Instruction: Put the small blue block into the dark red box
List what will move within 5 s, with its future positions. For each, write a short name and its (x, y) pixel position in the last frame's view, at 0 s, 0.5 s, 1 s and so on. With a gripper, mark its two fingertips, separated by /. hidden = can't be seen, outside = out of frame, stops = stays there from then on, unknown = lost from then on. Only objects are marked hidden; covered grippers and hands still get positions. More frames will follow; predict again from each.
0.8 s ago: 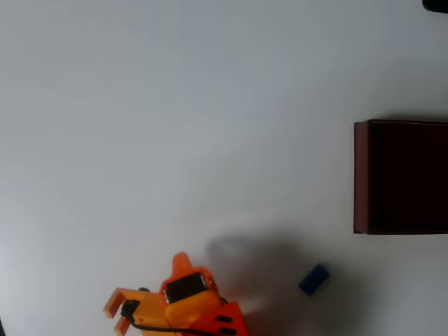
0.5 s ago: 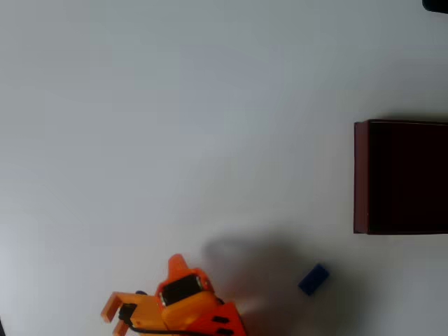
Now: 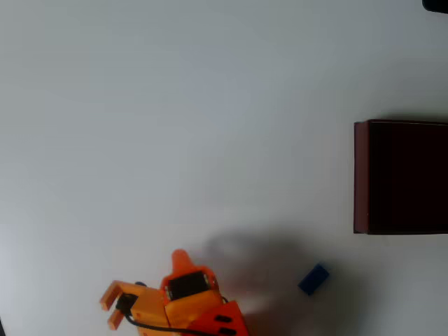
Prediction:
small blue block: (314, 279) hidden hidden hidden hidden (314, 279) hidden (304, 275) hidden hidden hidden
orange robot gripper: (178, 253)/(181, 251) (218, 258)/(229, 262) (258, 264)/(277, 273) (298, 270)/(326, 285) (299, 273)/(326, 287) (301, 276)/(327, 289) (298, 276)/(321, 287) (295, 274)/(313, 282) (303, 279)/(318, 286) (323, 266)/(340, 273) (349, 238)/(369, 243)

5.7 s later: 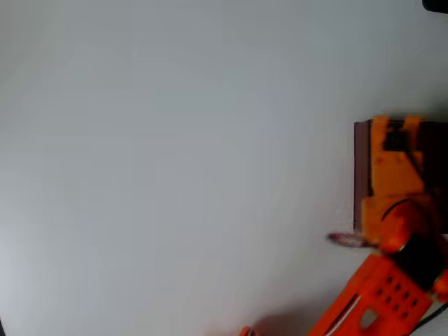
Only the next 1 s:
orange robot gripper: (385, 198)/(410, 201) (302, 221)/(317, 222) (218, 244)/(225, 242)

